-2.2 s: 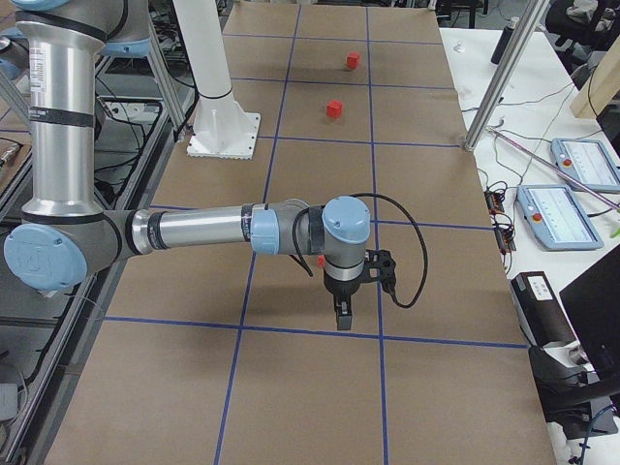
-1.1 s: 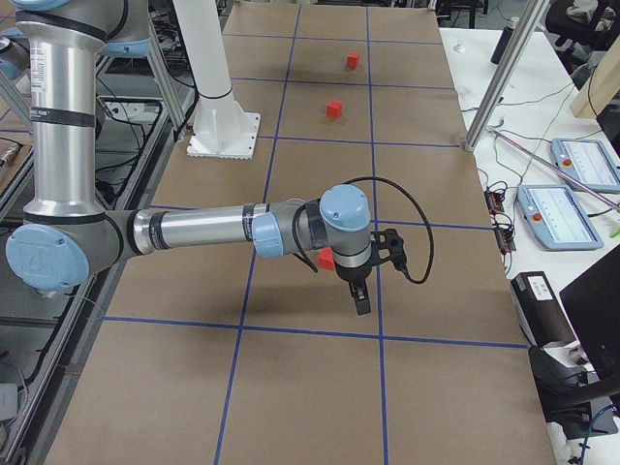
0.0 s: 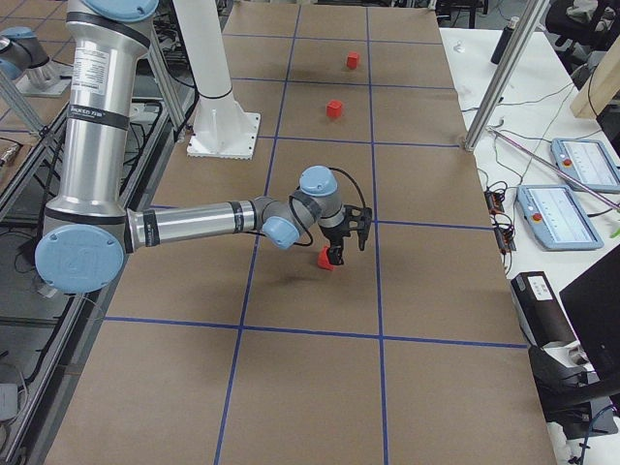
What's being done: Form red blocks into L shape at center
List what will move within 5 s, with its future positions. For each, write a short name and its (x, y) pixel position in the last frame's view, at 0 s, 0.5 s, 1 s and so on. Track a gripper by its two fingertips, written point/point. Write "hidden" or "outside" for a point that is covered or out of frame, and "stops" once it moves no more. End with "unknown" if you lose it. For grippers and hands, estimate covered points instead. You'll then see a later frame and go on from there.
red block: (327, 259) (328, 258) (329, 258) (332, 249) (341, 221) (350, 193) (350, 168) (344, 144) (339, 136) (336, 135) (333, 135)
robot's right gripper: (347, 238)/(341, 263) (341, 239)/(333, 262) (337, 243)/(329, 266) (331, 252)/(327, 267) (332, 239)/(329, 252) (352, 194)/(352, 206) (355, 153)/(355, 163) (346, 137)/(346, 145) (340, 131)/(340, 139) (338, 131)/(338, 139) (334, 131)/(334, 139)

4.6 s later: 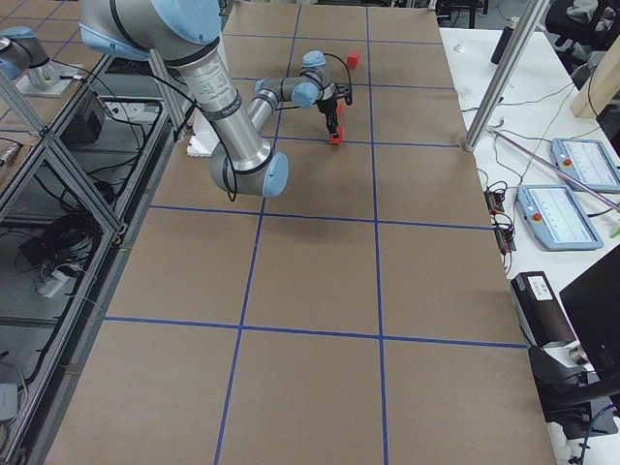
robot's left gripper: outside outside outside outside outside (372, 3)/(361, 10) (366, 30)/(356, 34) (356, 65)/(347, 70) (349, 86)/(340, 94) (345, 95)/(336, 104) (340, 100)/(331, 109)
robot's right gripper: (337, 131)/(337, 139) (333, 131)/(333, 139) (332, 132)/(332, 140) (331, 126)/(330, 140) (342, 111)/(342, 126) (376, 125)/(378, 142) (391, 167)/(399, 186) (389, 208)/(400, 232) (378, 236)/(389, 262) stops

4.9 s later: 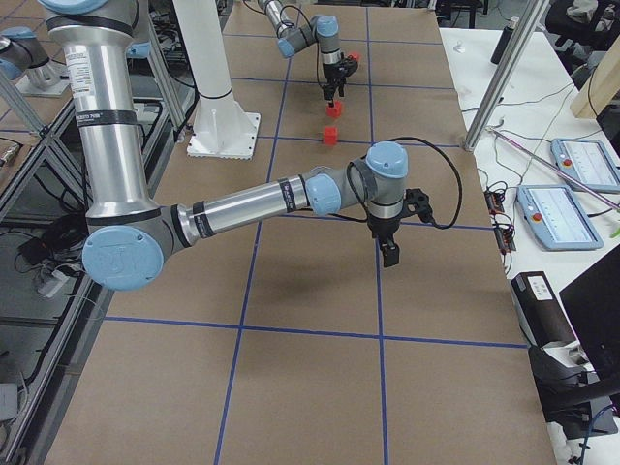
red block: (334, 108) (334, 108) (334, 108) (334, 108) (335, 108) (336, 108) (341, 109) (347, 116) (348, 125) (345, 128) (342, 131)
robot's left gripper: (341, 99)/(332, 108) (339, 102)/(330, 111) (337, 104)/(329, 114) (337, 104)/(329, 114) (337, 106)/(331, 114) (339, 105)/(334, 111) (345, 104)/(340, 111) (351, 112)/(348, 119) (350, 120)/(348, 128) (345, 124)/(344, 132) (344, 125)/(343, 133)

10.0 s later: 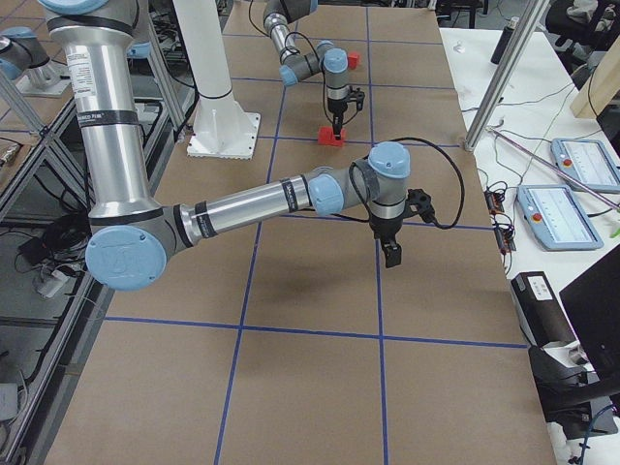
robot's left gripper: (340, 133)/(338, 141) (339, 133)/(338, 141) (339, 133)/(338, 141) (340, 132)/(338, 141) (346, 123)/(343, 136) (357, 104)/(351, 116) (366, 73)/(356, 84) (370, 50)/(357, 59) (368, 42)/(352, 47) (359, 47)/(342, 47) (359, 49)/(342, 48)

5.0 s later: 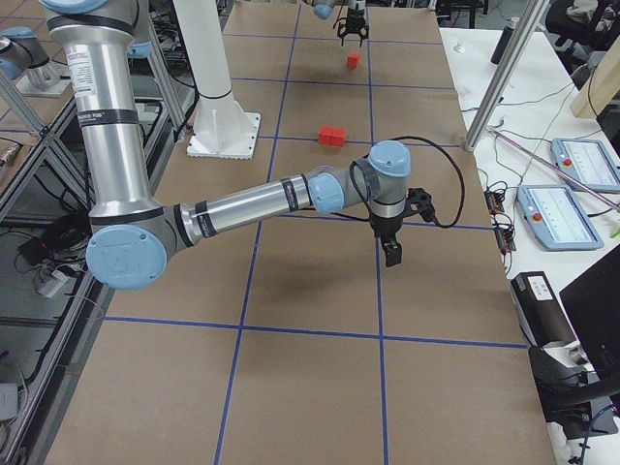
red block: (353, 60) (353, 60) (353, 60) (353, 60) (353, 60) (353, 60) (355, 60) (359, 62) (364, 70) (366, 80) (362, 92)
robot's left gripper: (359, 49)/(342, 48) (360, 52)/(343, 51) (361, 52)/(344, 51) (362, 53)/(345, 52) (361, 58)/(344, 58) (360, 61)/(344, 61) (358, 64)/(348, 63) (363, 65)/(353, 65) (369, 75)/(358, 75) (374, 82)/(363, 83) (368, 97)/(356, 98)

